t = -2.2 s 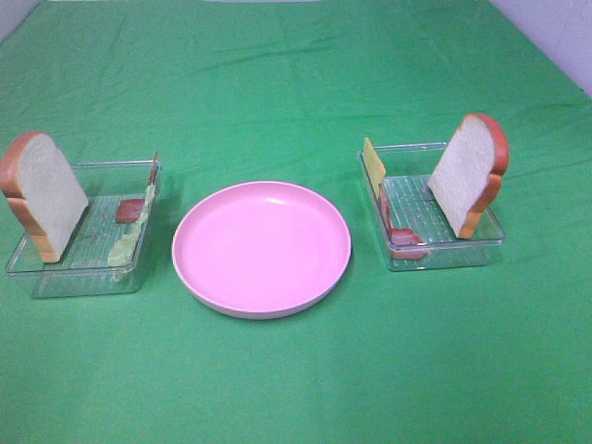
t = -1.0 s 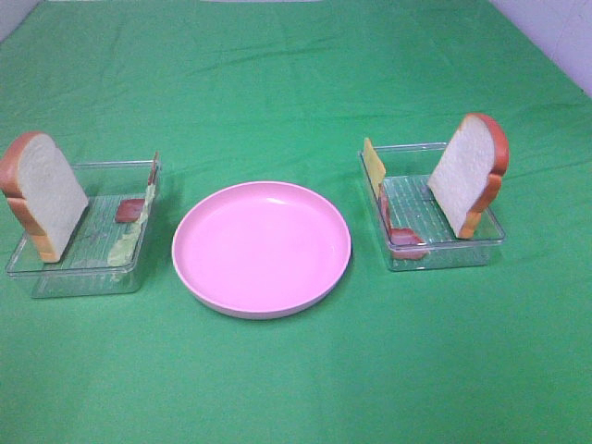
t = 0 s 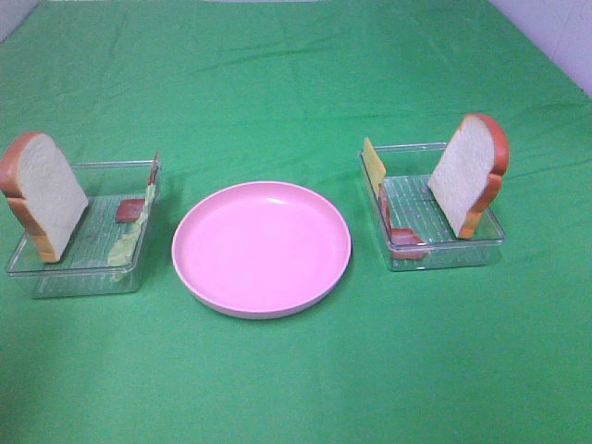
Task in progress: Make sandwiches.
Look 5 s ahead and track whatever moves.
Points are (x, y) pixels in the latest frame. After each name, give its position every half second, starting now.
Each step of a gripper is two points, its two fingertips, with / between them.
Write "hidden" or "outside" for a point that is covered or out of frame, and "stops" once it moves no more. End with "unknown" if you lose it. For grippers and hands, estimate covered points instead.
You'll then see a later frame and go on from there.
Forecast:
white bread slice: (43, 196) (43, 196) (43, 196) (43, 196) (43, 196) (11, 121) (71, 49) (198, 100) (266, 200) (273, 222) (271, 231)
left gripper: outside outside (0, 165)/(57, 165) (1, 171)/(50, 171) (2, 178)/(41, 179) outside outside (138, 70)/(172, 58) (225, 176)/(255, 174) (237, 199)/(265, 199) (228, 210)/(268, 206)

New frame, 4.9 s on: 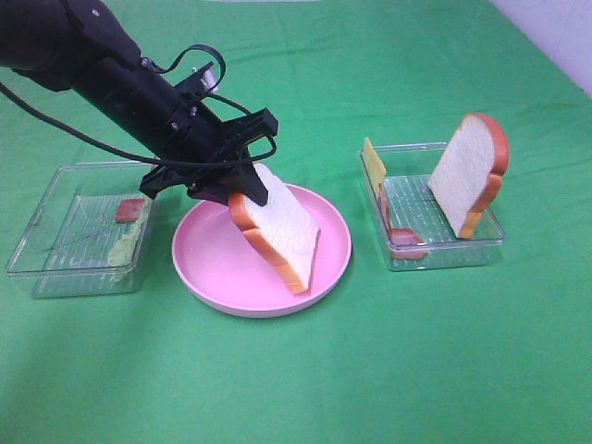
white bread slice: (275, 228) (263, 240) (258, 249) (253, 254) stops
green lettuce leaf: (132, 233) (132, 233) (132, 233) (132, 233) (132, 233) (132, 233) (132, 233) (132, 233) (136, 215) (161, 204) (210, 220)
left gripper: (238, 204)/(265, 204) (211, 224)/(269, 217) (192, 203)/(252, 207) (149, 144)/(222, 151) (95, 151)/(175, 158) (70, 202)/(149, 211) (95, 229)/(153, 238) (121, 229)/(145, 233) (129, 208)/(138, 209) (146, 194)/(154, 196) (184, 210)/(193, 212)

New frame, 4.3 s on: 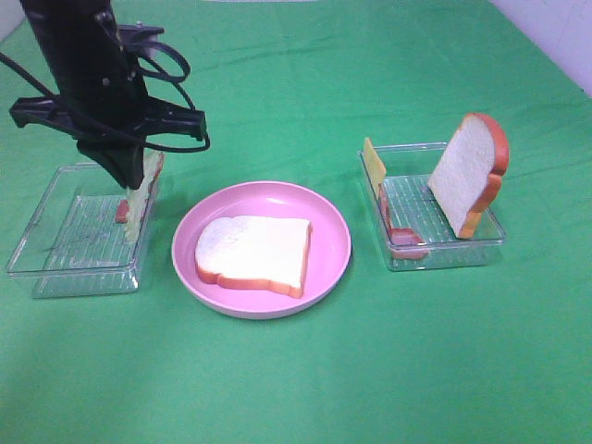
green lettuce leaf: (139, 196) (187, 212) (236, 228) (264, 238) (252, 247) (250, 251) stops
bacon strip: (141, 197) (141, 197) (141, 197) (141, 197) (141, 197) (141, 197) (141, 197) (141, 197) (141, 197) (141, 195) (164, 172)
left gripper: (128, 187)/(136, 189) (166, 203)/(175, 205) (205, 219)/(214, 221) (226, 229)/(235, 231) (197, 225)/(244, 226) (161, 158)/(232, 159) (89, 130)/(165, 127) (105, 165)/(173, 165) (123, 178)/(169, 179) (148, 171)/(154, 172) (165, 140)/(173, 140)

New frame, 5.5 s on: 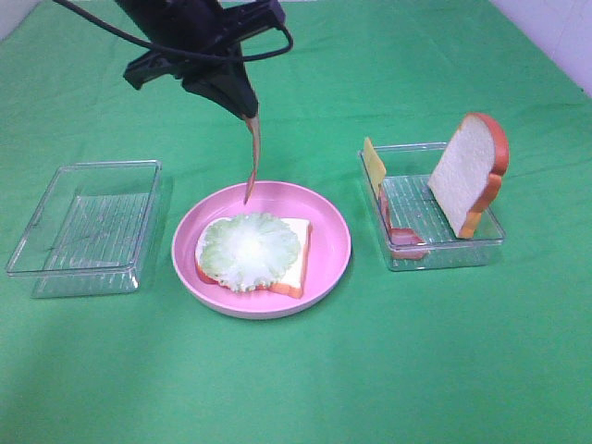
bacon strip: (253, 154) (258, 199) (260, 237) (252, 246) (246, 247) stops
left gripper: (246, 118)/(254, 116) (237, 163)/(246, 162) (229, 206)/(240, 207) (186, 181)/(224, 192) (119, 87)/(192, 109) (12, 13)/(90, 39) outside outside outside outside outside
right gripper: outside outside outside outside outside outside outside outside outside (507, 104)/(576, 117) (414, 146)/(478, 150)

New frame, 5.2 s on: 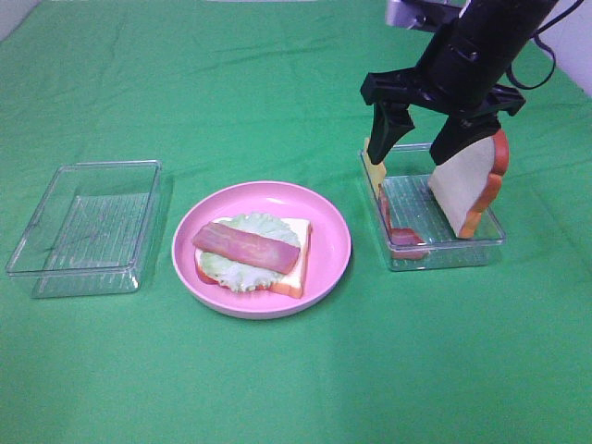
bacon strip: (398, 231) (398, 231) (399, 231) (388, 195) (332, 165) (213, 181) (214, 227) (242, 239) (249, 242) stops
right gripper: (374, 164)/(436, 164) (367, 202)/(417, 202) (384, 206)/(396, 204) (387, 174)/(395, 173) (339, 127)/(346, 130) (213, 140)/(220, 142) (232, 198)/(240, 199) (269, 214)/(296, 213) (291, 182)/(353, 181) (337, 140)/(397, 136) (349, 167)/(399, 162)

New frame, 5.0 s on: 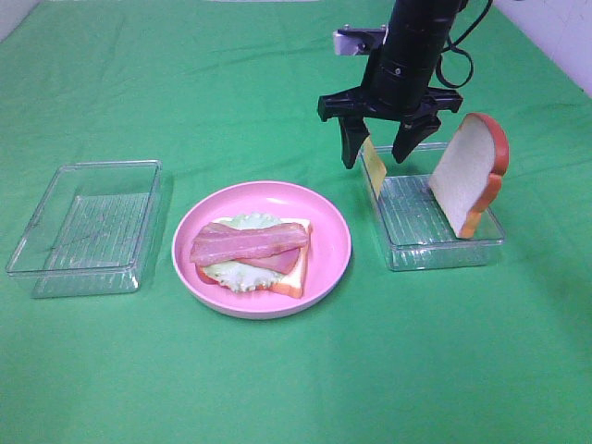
yellow cheese slice: (374, 168) (374, 160) (374, 136) (340, 137) (239, 187) (221, 221) (245, 247) (258, 258) stops
right gripper: (349, 167)/(399, 162) (364, 166)/(393, 160) (369, 135)/(385, 132) (338, 131)/(345, 131) (236, 180)/(243, 182) (227, 212)/(235, 212) (254, 222)/(285, 216) (293, 167)/(349, 159) (358, 124)/(423, 118) (439, 122)/(507, 120) (460, 143)/(526, 142)

